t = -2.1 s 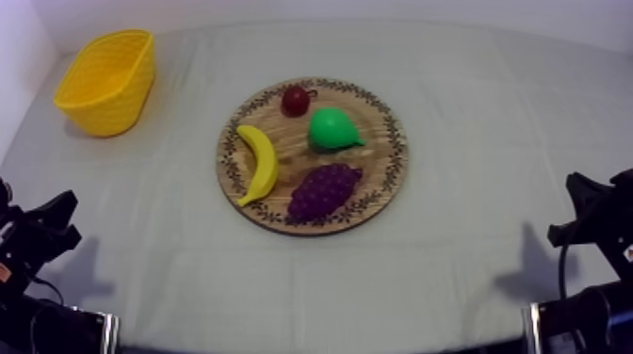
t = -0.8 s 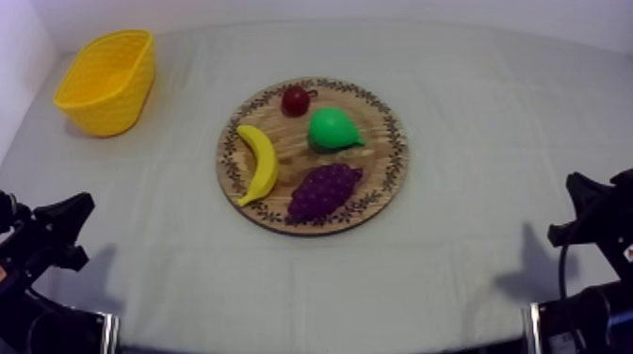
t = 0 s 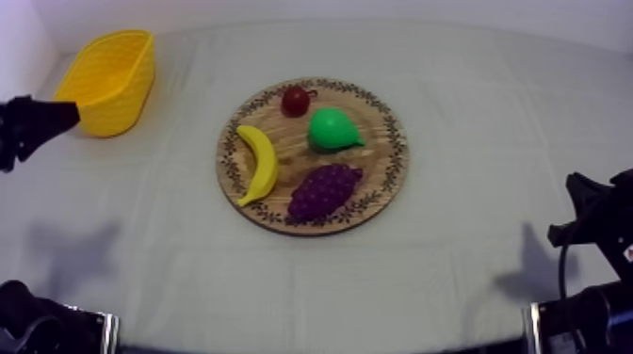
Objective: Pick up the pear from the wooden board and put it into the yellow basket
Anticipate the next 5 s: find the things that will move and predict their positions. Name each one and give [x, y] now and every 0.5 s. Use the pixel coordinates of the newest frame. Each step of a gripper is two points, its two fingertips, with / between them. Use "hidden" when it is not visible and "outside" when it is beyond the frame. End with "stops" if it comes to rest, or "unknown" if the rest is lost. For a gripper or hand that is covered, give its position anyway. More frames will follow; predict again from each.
robot's left gripper: [79, 117]/[79, 117] [151, 25]/[151, 25] [254, 5]/[254, 5] [327, 47]/[327, 47] [318, 58]/[318, 58] [325, 62]/[326, 63] [318, 66]/[329, 99] [317, 82]/[339, 132] [326, 110]/[348, 155] [326, 114]/[347, 154] [328, 111]/[346, 140]

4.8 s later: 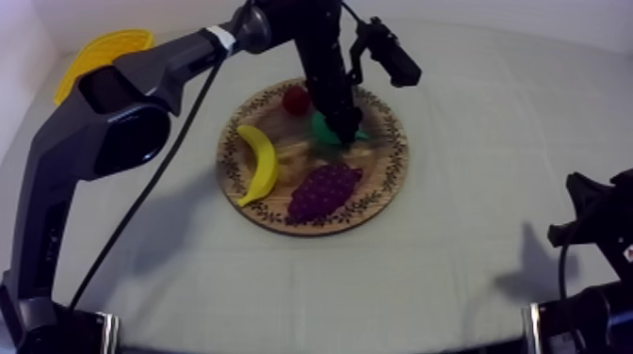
green pear: [335, 126] [338, 125] [331, 100] [257, 65] [182, 42] [110, 45] [90, 66] [95, 99] hidden hidden [109, 100]
robot's left gripper: [330, 111]/[348, 141] [330, 111]/[349, 140] [325, 81]/[348, 116] [256, 41]/[281, 72] [180, 31]/[205, 50] [104, 39]/[130, 47] [77, 65]/[104, 67] [77, 75]/[118, 73] [76, 57]/[100, 55] [65, 45]/[72, 44] [42, 84]/[44, 84]

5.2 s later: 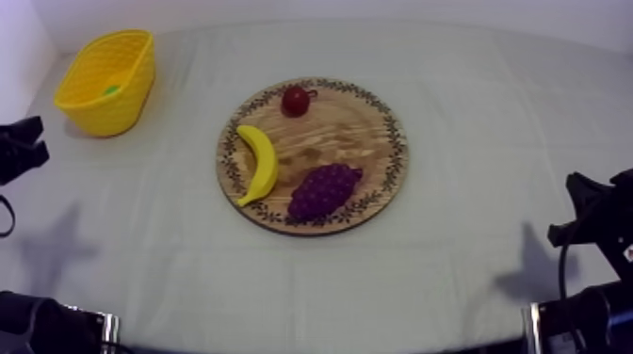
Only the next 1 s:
robot's left gripper: [38, 117]/[39, 117] [54, 188]/[55, 188] [57, 196]/[58, 196]

